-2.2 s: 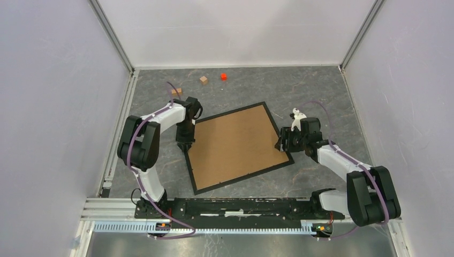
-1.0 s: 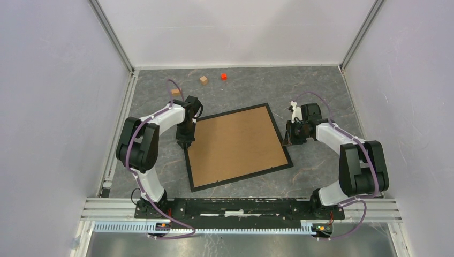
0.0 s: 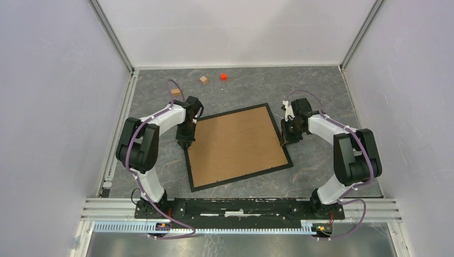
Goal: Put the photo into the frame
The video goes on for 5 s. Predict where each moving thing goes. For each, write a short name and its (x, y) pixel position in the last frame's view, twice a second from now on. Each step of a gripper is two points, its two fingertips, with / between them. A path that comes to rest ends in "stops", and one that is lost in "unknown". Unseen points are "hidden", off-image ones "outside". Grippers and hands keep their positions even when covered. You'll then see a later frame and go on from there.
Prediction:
robot's left gripper: (185, 148)/(188, 149) (185, 148)/(187, 149) (185, 148)/(187, 149) (185, 148)/(188, 149) (185, 148)/(188, 149) (185, 148)/(188, 149) (185, 151)/(187, 151) (190, 149)/(190, 149) (177, 145)/(187, 143) (180, 159)/(195, 151) (188, 121)/(206, 119)
robot's right gripper: (281, 146)/(284, 146) (273, 141)/(284, 139) (276, 118)/(280, 118) (274, 119)/(276, 119) (273, 118)/(275, 118) (272, 120)/(273, 119) (263, 118)/(270, 117) (274, 132)/(285, 131) (274, 144)/(283, 143) (271, 147)/(279, 145) (269, 162)/(279, 160)

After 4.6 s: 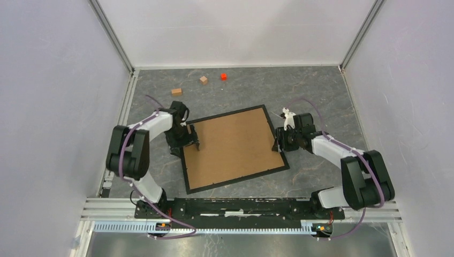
black picture frame with brown backing: (230, 147) (232, 141) (233, 137) (233, 137) (234, 137) (235, 137) (236, 137) (235, 144) stops
robot's left gripper: (183, 156)/(199, 149) (185, 125)/(204, 123) (196, 162)/(215, 159) (212, 175)/(229, 171) (208, 165)/(223, 158) (208, 167)/(224, 160) (210, 166)/(224, 160) (197, 158)/(207, 155) (196, 146)/(199, 146) (195, 141)/(197, 141) (194, 141)/(197, 141)
robot's right gripper: (272, 149)/(280, 148) (269, 159)/(280, 157) (261, 110)/(272, 109) (258, 117)/(267, 116) (265, 143)/(274, 143) (262, 98)/(272, 98) (266, 117)/(275, 118) (269, 149)/(279, 149) (266, 154)/(275, 153) (266, 157)/(275, 155) (275, 160)/(279, 159)

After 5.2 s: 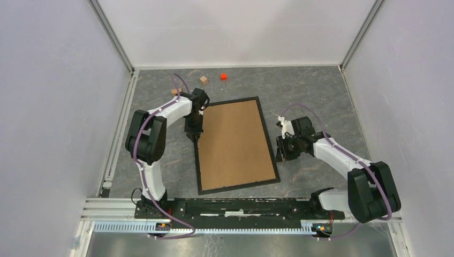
robot's left gripper: (194, 141)/(197, 141) (194, 141)/(197, 141) (188, 150)/(195, 150) (194, 161)/(199, 160) (196, 162)/(198, 161) (196, 163)/(198, 162) stops
robot's right gripper: (275, 160)/(278, 159) (274, 165)/(276, 164) (273, 164)/(275, 164) (273, 165)/(275, 164) (273, 165)/(275, 165) (271, 167)/(274, 167) (265, 154)/(275, 151) (268, 127)/(272, 127) (268, 131)/(269, 131) stops

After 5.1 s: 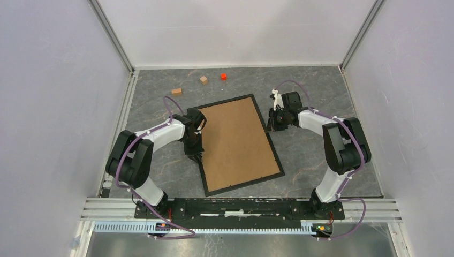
robot's right gripper: (265, 131)/(267, 131) (263, 133)/(266, 133) (260, 131)/(264, 130) (262, 145)/(270, 143) (268, 119)/(273, 119) (267, 120)/(269, 121) stops

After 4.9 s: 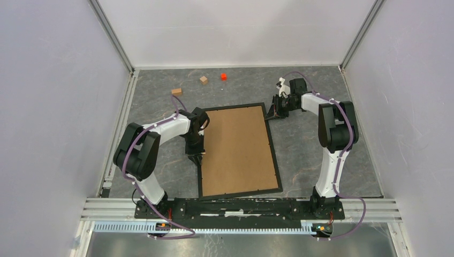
robot's left gripper: (199, 164)/(201, 164) (199, 164)/(201, 164) (198, 165)/(200, 165) (199, 165)/(201, 165) (200, 165)/(202, 165) (205, 164)/(206, 164) (205, 164)/(207, 164) (205, 164)/(207, 164) (205, 164)/(207, 164) (205, 164)/(207, 164) (205, 159)/(208, 158)
robot's right gripper: (266, 118)/(268, 118) (265, 119)/(267, 119) (261, 118)/(263, 118) (252, 115)/(257, 113) (251, 120)/(262, 115) (269, 119)/(274, 119) (268, 115)/(271, 115) (268, 115)/(270, 115) (265, 115)/(269, 114) (262, 102)/(273, 100) (270, 159)/(281, 154)

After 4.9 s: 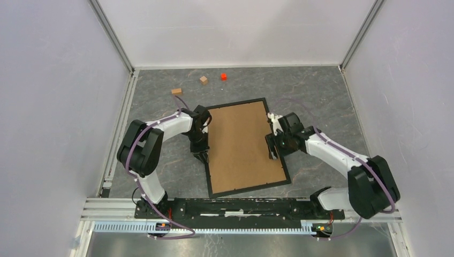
black picture frame with brown backing: (241, 146) (242, 143) (242, 141) (241, 141) (241, 142) (243, 142) (243, 142) (239, 138) (239, 140) (250, 134) (253, 123)
robot's left gripper: (205, 162)/(207, 161) (199, 151)/(216, 149) (224, 177)/(239, 183) (237, 184)/(253, 196) (246, 178)/(262, 193) (257, 179)/(269, 197) (258, 171)/(266, 186) (262, 172)/(264, 176) (263, 171)/(264, 174) (263, 152)/(265, 156) (244, 124)/(247, 126)
robot's right gripper: (269, 156)/(280, 152) (279, 155)/(290, 152) (284, 157)/(290, 156) (279, 156)/(282, 156) (279, 156)/(281, 156) (282, 160)/(284, 160) (281, 159)/(283, 159) (279, 154)/(281, 154) (282, 131)/(285, 131) (319, 91)/(332, 90) (319, 96)/(332, 96)

